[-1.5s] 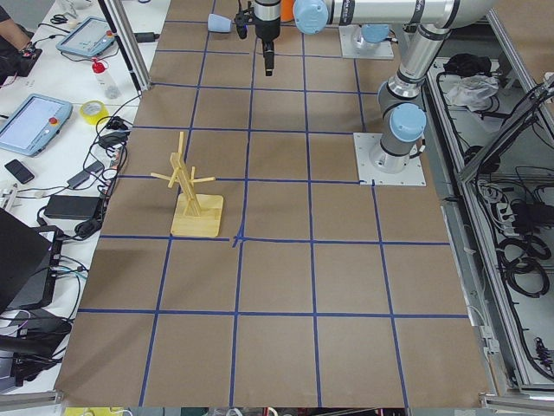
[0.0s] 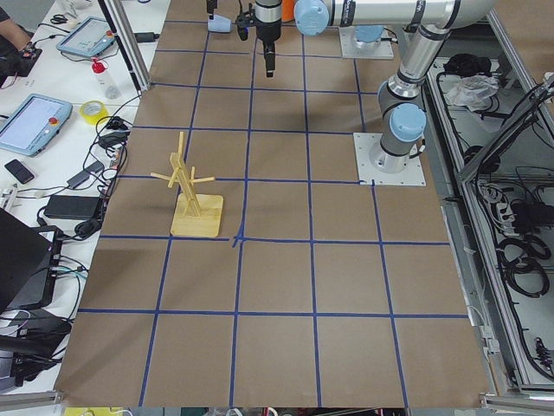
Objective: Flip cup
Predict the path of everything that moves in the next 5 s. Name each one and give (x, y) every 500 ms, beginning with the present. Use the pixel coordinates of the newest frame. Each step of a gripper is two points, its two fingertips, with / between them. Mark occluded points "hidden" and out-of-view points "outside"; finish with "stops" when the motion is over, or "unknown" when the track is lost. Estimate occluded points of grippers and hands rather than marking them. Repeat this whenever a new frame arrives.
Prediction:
light blue cup: (219, 23) (220, 24) (222, 25) (225, 39) (227, 53) (234, 69) (243, 85) (246, 91) stops
left gripper: (211, 19)/(212, 10) (210, 23)/(212, 14) (210, 28)/(211, 19) (219, 43)/(215, 35) (227, 58)/(219, 50) (238, 72)/(226, 66) (251, 86)/(234, 83) (256, 91)/(237, 89) outside outside outside
right gripper: (270, 77)/(271, 68) (268, 81)/(269, 72) (266, 84)/(267, 76) (266, 89)/(267, 80) (267, 94)/(267, 84) (267, 95)/(267, 86) (267, 95)/(267, 85) (267, 95)/(267, 85) (266, 97)/(267, 88) (264, 100)/(265, 91) (262, 103)/(263, 94)

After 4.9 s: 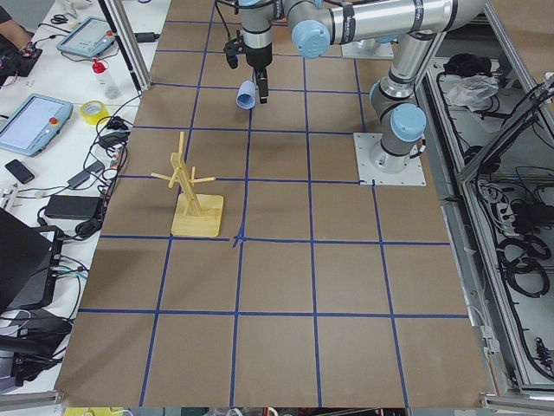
light blue cup: (247, 94) (247, 94) (247, 94) (247, 94) (247, 94) (248, 96) (243, 97) (236, 97) (221, 108) (206, 121) (201, 129)
right gripper: (263, 103)/(264, 94) (257, 103)/(259, 94) (252, 104)/(253, 95) (246, 104)/(248, 95) (245, 104)/(247, 96) (245, 100)/(246, 94) (240, 98)/(241, 93) (234, 98)/(235, 93) (220, 107)/(221, 102) (206, 119)/(207, 113) (204, 120)/(204, 114)

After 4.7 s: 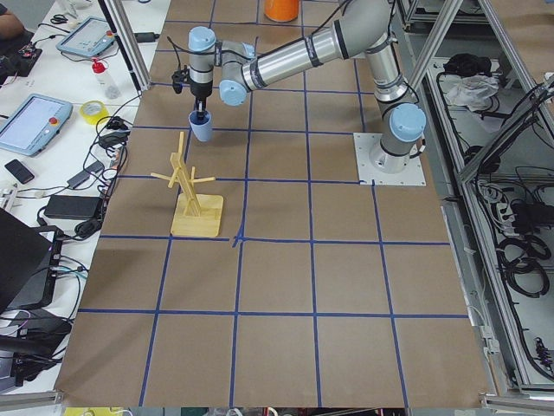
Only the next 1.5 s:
light blue cup: (201, 126) (201, 130) (201, 135) (202, 139)
right gripper: (201, 122)/(202, 117) (205, 119)/(205, 113) (209, 116)/(209, 110) (214, 114)/(213, 106)

